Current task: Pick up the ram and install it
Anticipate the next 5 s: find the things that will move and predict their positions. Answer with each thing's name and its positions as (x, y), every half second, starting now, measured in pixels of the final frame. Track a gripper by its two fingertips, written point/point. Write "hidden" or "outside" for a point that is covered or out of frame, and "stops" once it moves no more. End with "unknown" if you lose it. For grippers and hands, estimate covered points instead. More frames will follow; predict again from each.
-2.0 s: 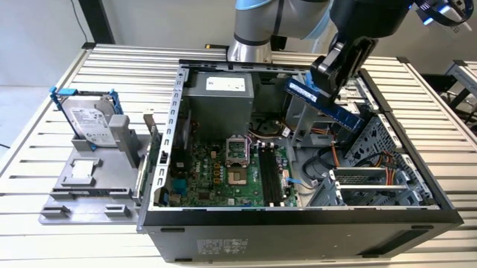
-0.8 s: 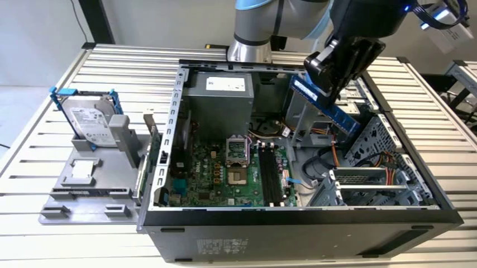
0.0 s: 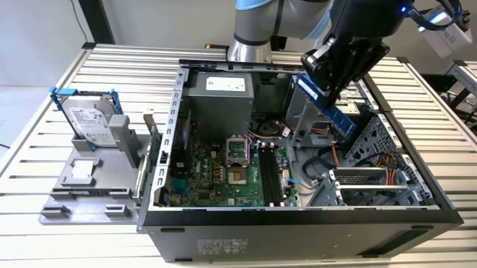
RAM stick: (325, 106) (325, 106) (326, 106) (326, 106) (325, 106) (325, 106) (324, 107) (323, 110) (322, 112) (320, 115) (318, 120)
gripper: (324, 104)/(324, 104) (325, 104)/(325, 104) (325, 104)/(325, 104) (324, 105)/(324, 105) (325, 105)/(325, 105) (325, 105)/(325, 105) (325, 105)/(325, 105) (323, 107)/(323, 107) (322, 110)/(322, 110) (320, 115)/(320, 115) (318, 118)/(318, 118)

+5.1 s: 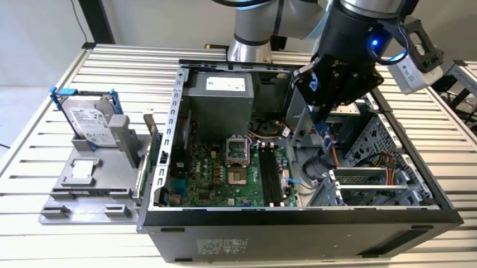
RAM stick: (317, 121) (315, 125) (313, 129) (311, 132) (309, 135) (306, 139) (303, 143) (300, 147) (296, 151) (293, 154) (292, 157)
gripper: (317, 119)/(317, 119) (316, 123)/(316, 123) (314, 126)/(314, 126) (311, 129)/(311, 129) (308, 133)/(308, 133) (306, 136)/(306, 136) (304, 139)/(304, 139) (300, 143)/(300, 143) (297, 146)/(297, 146) (294, 149)/(294, 149) (292, 151)/(292, 151)

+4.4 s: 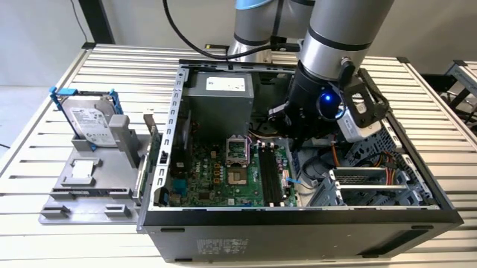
RAM stick: (294, 153) (292, 156) (290, 159) (288, 162) (287, 165) (285, 168) (284, 172) (282, 175) stops
gripper: (294, 148)/(294, 148) (292, 151)/(292, 151) (291, 153)/(291, 153) (289, 156)/(289, 156) (288, 159)/(288, 159) (287, 162)/(287, 162) (283, 166)/(283, 166) (281, 168)/(281, 168) (280, 169)/(280, 169) stops

